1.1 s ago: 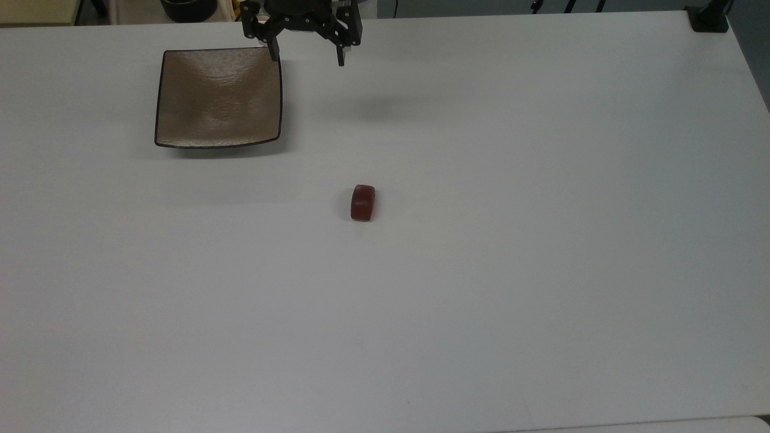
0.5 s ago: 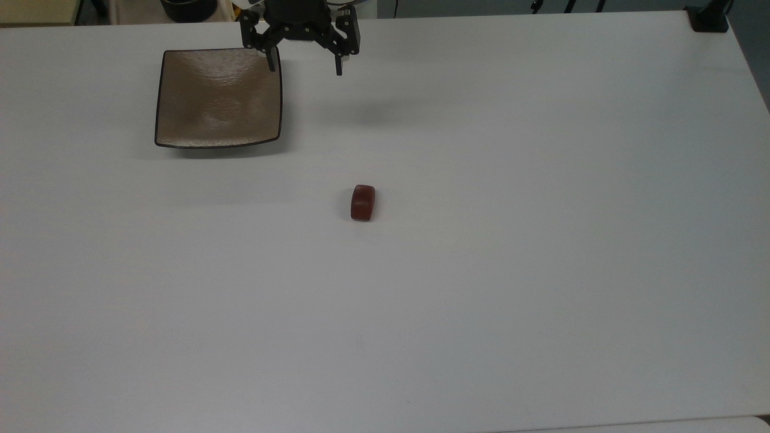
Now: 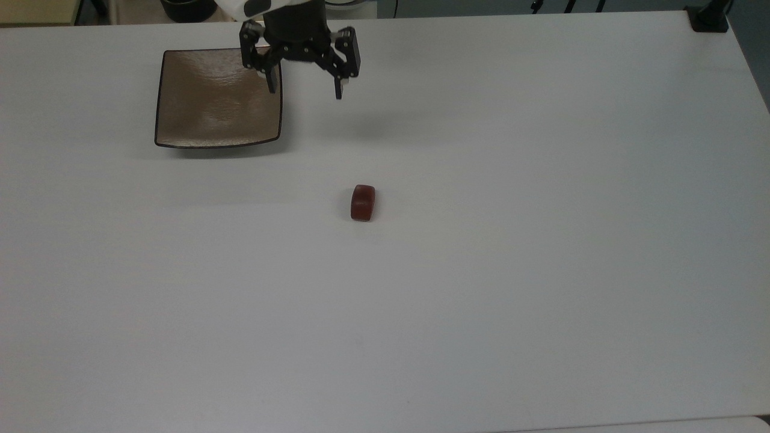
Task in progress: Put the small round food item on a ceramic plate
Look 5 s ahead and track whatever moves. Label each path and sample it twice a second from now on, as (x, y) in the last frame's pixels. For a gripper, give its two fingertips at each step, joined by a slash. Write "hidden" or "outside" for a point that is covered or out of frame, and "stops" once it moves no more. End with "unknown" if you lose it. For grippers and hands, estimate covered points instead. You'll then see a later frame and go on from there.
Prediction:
small round reddish-brown food item: (363, 203) (363, 203) (363, 203) (363, 203) (359, 198) (341, 148) (301, 111) (259, 101) (240, 104) (228, 108) (223, 108)
gripper: (276, 88)/(337, 94) (282, 149)/(339, 160) (318, 184)/(371, 194) (338, 195)/(385, 203) (355, 203)/(368, 205) (341, 143)/(355, 145) (286, 96)/(303, 97) (251, 94)/(267, 96) (233, 100)/(252, 104) (216, 97)/(267, 106) (209, 94)/(262, 105)

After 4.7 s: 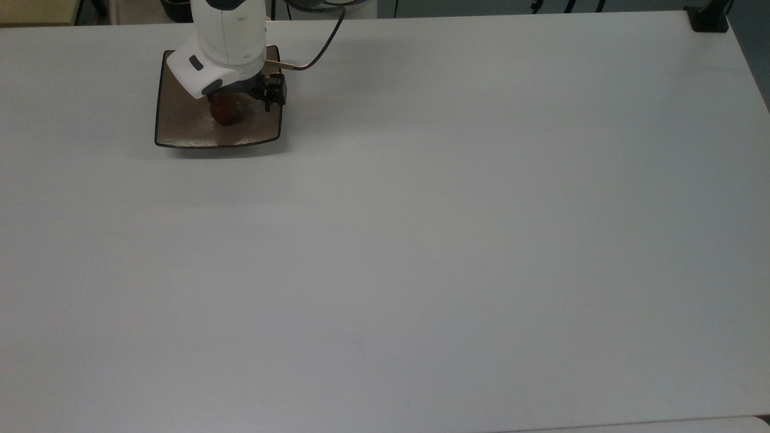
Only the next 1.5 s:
gripper: (214, 97)/(266, 107) (218, 94)/(271, 105) (267, 95)/(323, 104) (293, 74)/(352, 80)

